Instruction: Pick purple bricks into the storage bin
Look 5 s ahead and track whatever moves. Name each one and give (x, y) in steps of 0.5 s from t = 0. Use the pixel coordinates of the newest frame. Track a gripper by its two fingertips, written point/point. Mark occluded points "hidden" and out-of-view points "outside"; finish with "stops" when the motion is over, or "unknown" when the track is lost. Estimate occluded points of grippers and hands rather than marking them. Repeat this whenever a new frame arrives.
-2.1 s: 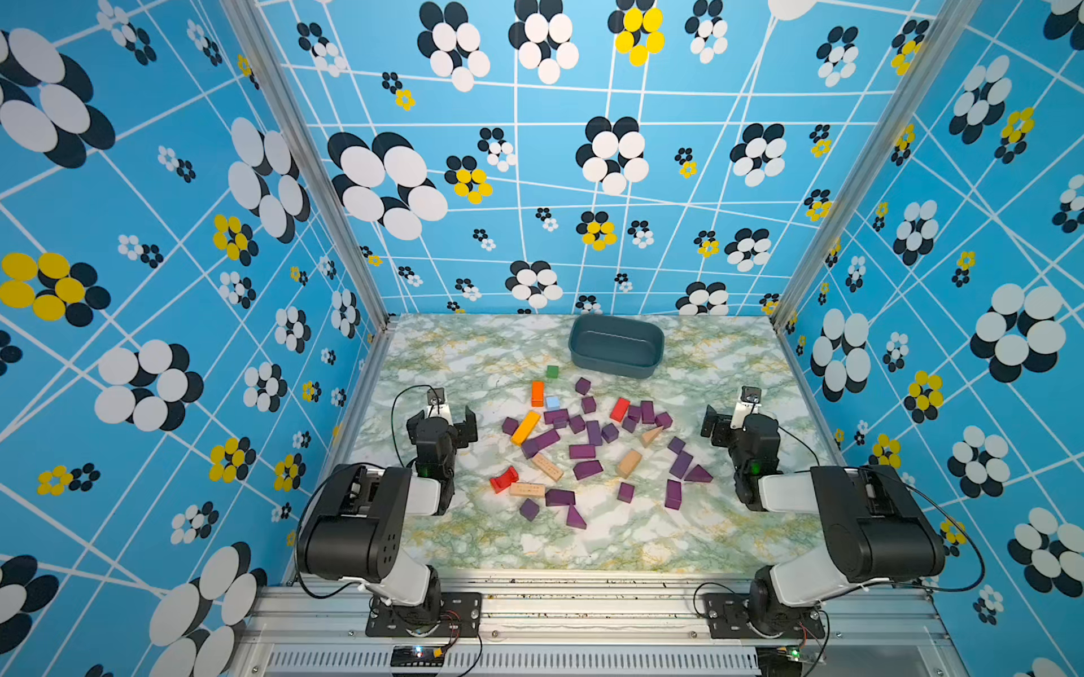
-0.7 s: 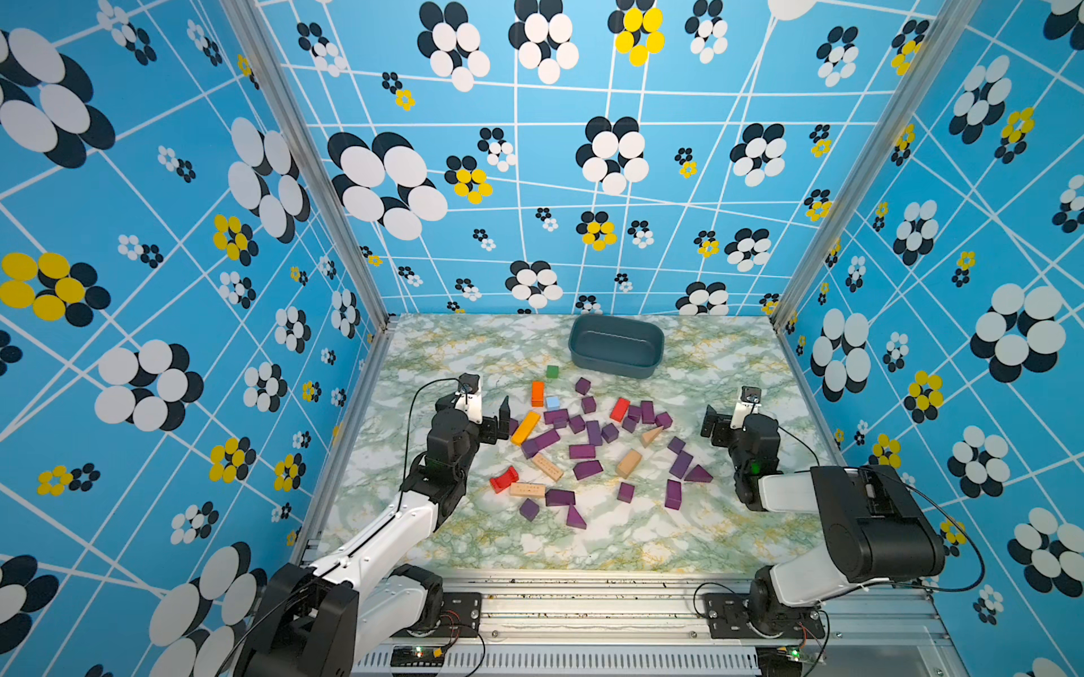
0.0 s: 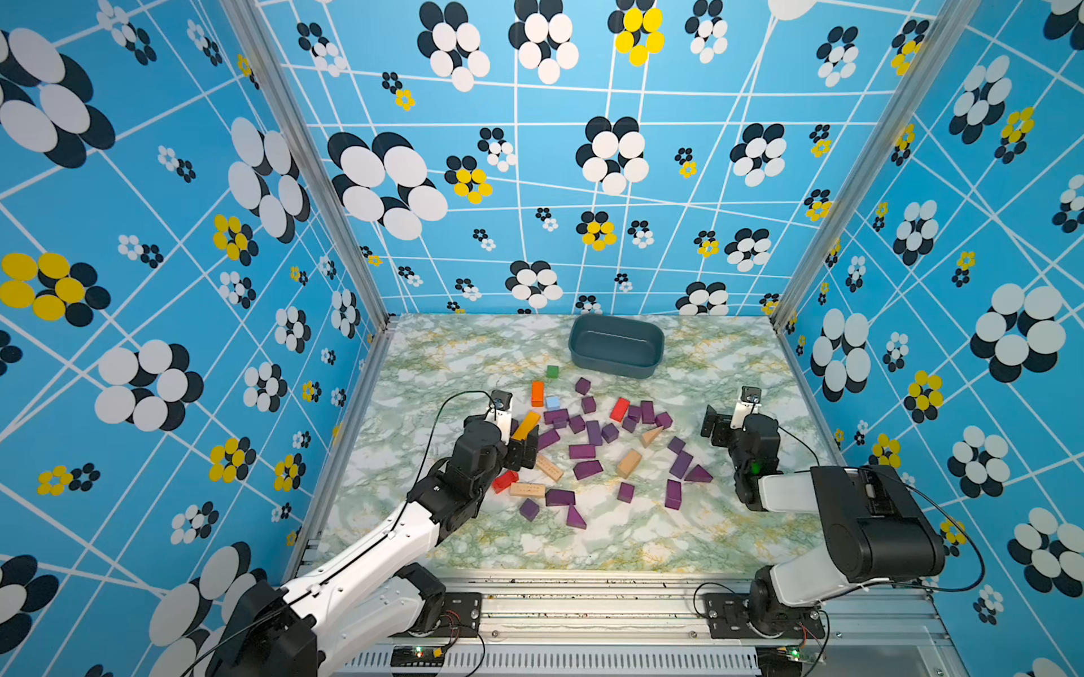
robot's right gripper: (709, 407)/(751, 413) (709, 407)/(751, 413) (709, 407)/(751, 413) (709, 407)/(751, 413) (709, 407)/(751, 413) (722, 388)/(765, 397) (698, 407)/(740, 414) (689, 429)/(732, 429) (684, 449)/(721, 451) (678, 462)/(701, 466) (677, 459)/(697, 464)

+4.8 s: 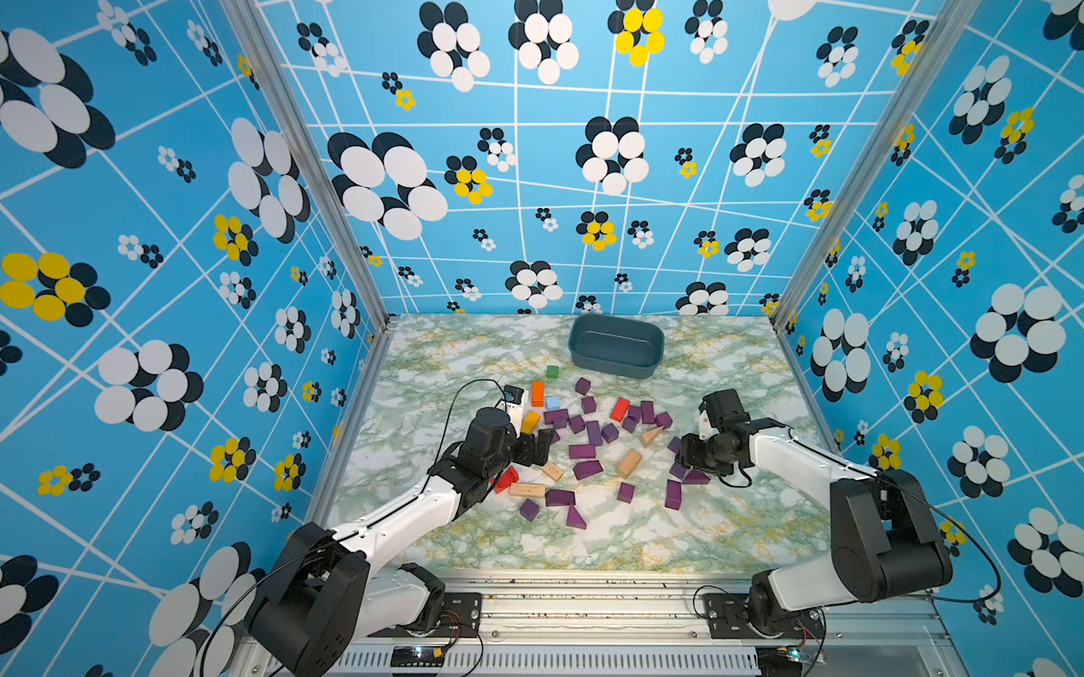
purple rectangular brick: (681, 464) (681, 465) (681, 464) (680, 449) (673, 409) (663, 376) (661, 359) (650, 342) (640, 349) stops
robot's right gripper: (676, 460)/(697, 465) (672, 459)/(692, 463) (673, 456)/(686, 458) (674, 439)/(687, 442) (668, 399)/(681, 401) (656, 364)/(669, 366) (654, 347)/(666, 349) (641, 329)/(653, 331) (629, 340)/(652, 342) (658, 370)/(682, 372) (655, 428)/(672, 432)

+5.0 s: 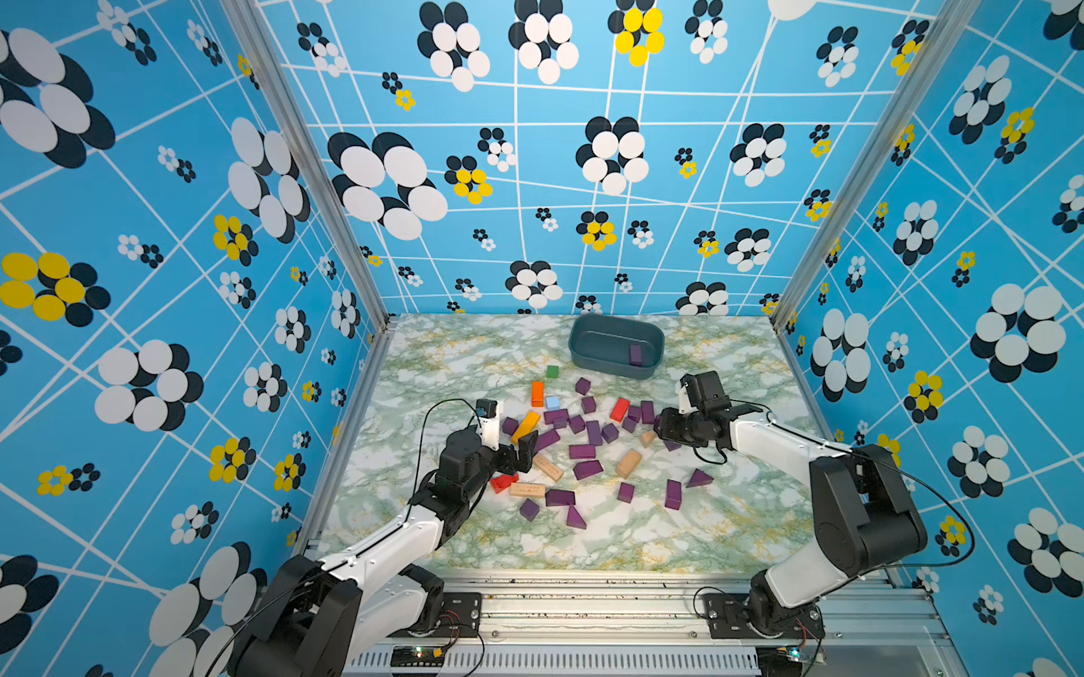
small purple block: (662, 420) (662, 420) (662, 420) (662, 420) (662, 420) (660, 408) (651, 373) (640, 359) stops
robot's right gripper: (655, 428)/(672, 432) (655, 408)/(672, 412) (657, 412)/(674, 415) (659, 418)/(672, 420) (660, 417)/(672, 419) (655, 405)/(666, 409) (641, 356)/(652, 360) (633, 332)/(653, 343) (652, 351)/(676, 360) (670, 398)/(702, 404) (672, 422)/(710, 427)

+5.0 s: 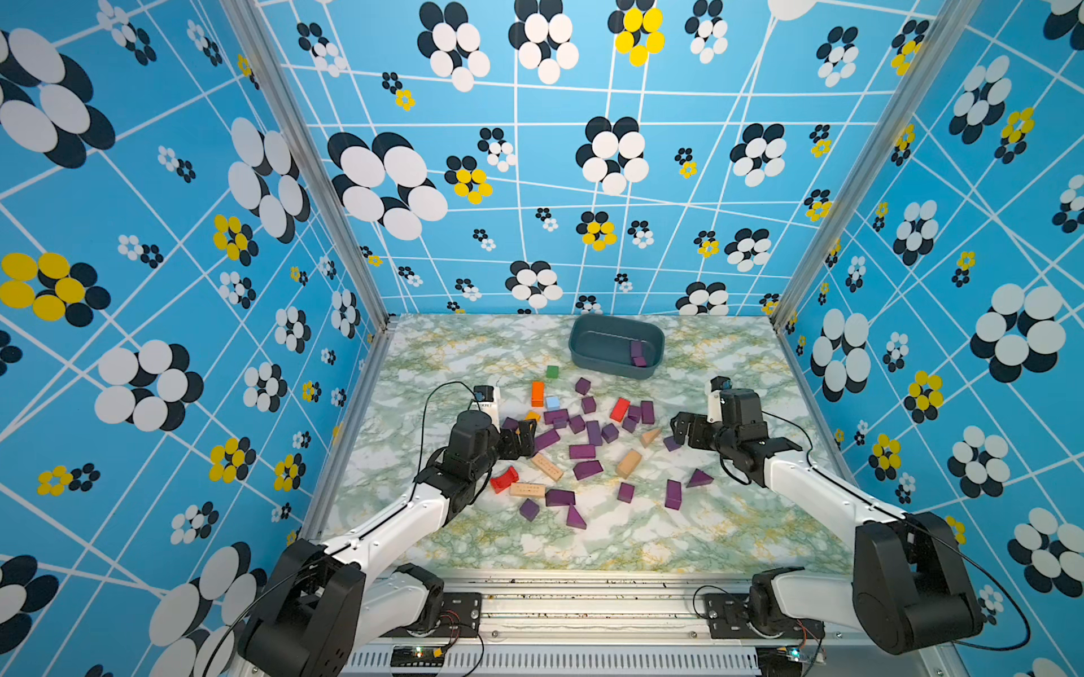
robot's left gripper: (496, 422)/(535, 422) (504, 411)/(543, 412) (540, 386)/(578, 394) (548, 389)/(585, 396) (559, 387)/(592, 391) (574, 385)/(594, 387) (579, 378)/(597, 379) (576, 383)/(593, 384) (576, 385)/(588, 386) (577, 386)/(588, 387) (595, 343)/(606, 344)
robot's right gripper: (672, 422)/(710, 427) (675, 433)/(712, 440) (683, 430)/(723, 437) (678, 434)/(717, 441) (676, 431)/(714, 440) (677, 430)/(714, 442) stops

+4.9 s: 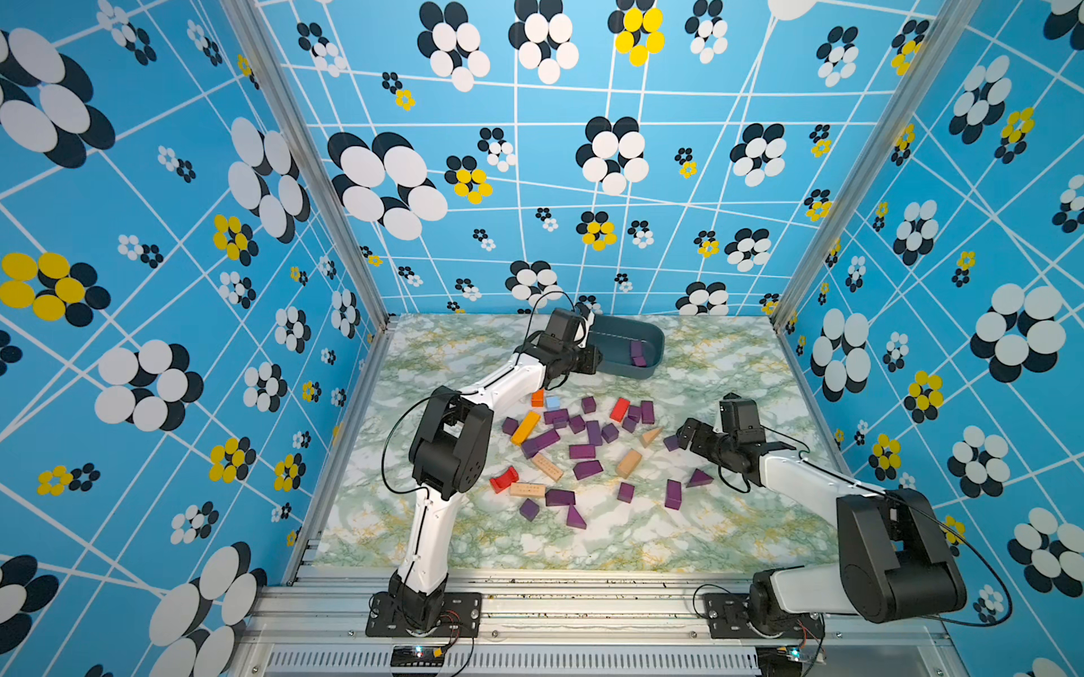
robot's left gripper: (591, 355)/(602, 357) (581, 328)/(609, 329) (572, 337)/(606, 340) (547, 352)/(584, 359) (525, 375)/(562, 381) (509, 382)/(547, 388) (499, 398)/(537, 404) stops
robot's right gripper: (678, 432)/(714, 449) (677, 435)/(712, 452) (676, 433)/(710, 449) (666, 426)/(698, 442) (659, 417)/(688, 430) (643, 417)/(670, 429) (640, 419)/(663, 428) (644, 408)/(663, 414) (649, 413)/(667, 419) (642, 411)/(660, 416) (643, 409)/(656, 412)

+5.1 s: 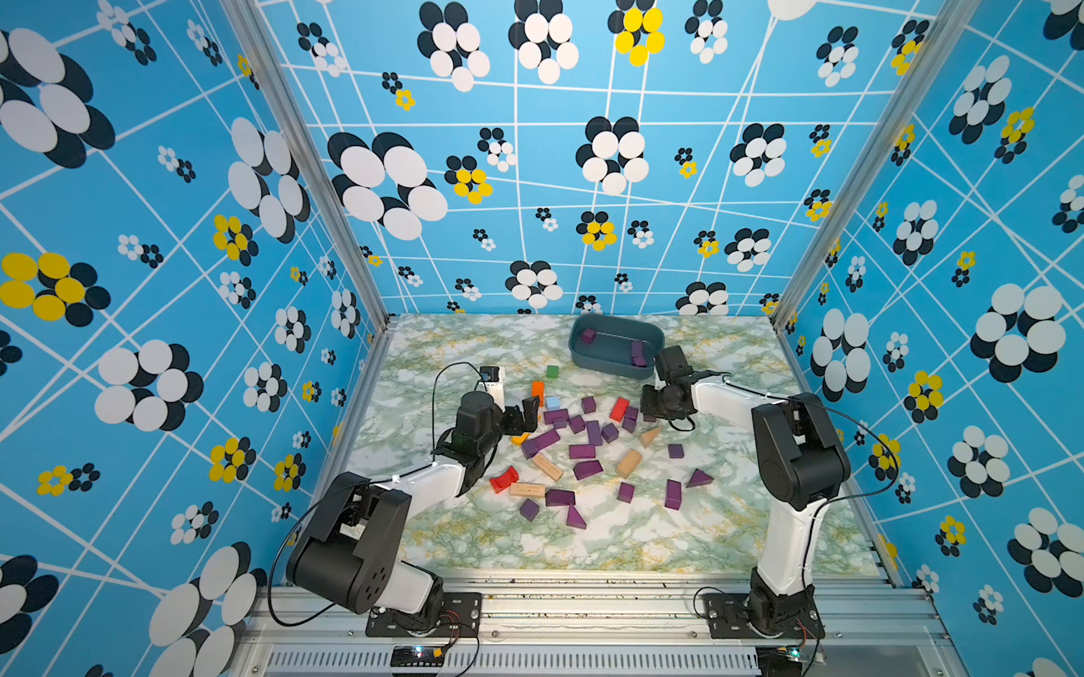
purple rectangular brick: (647, 410) (643, 390) (639, 370) (635, 350) stops
robot's left gripper: (501, 397)/(538, 399) (515, 390)/(550, 390) (514, 387)/(550, 388) (510, 389)/(546, 390) (504, 384)/(542, 388) (502, 400)/(540, 401) (498, 425)/(534, 426) (496, 423)/(521, 423) stops
robot's right gripper: (644, 408)/(654, 410) (640, 398)/(651, 401) (648, 347)/(657, 352) (643, 333)/(661, 342) (633, 342)/(655, 346) (642, 386)/(668, 387) (644, 395)/(672, 396) (639, 394)/(665, 395) stops

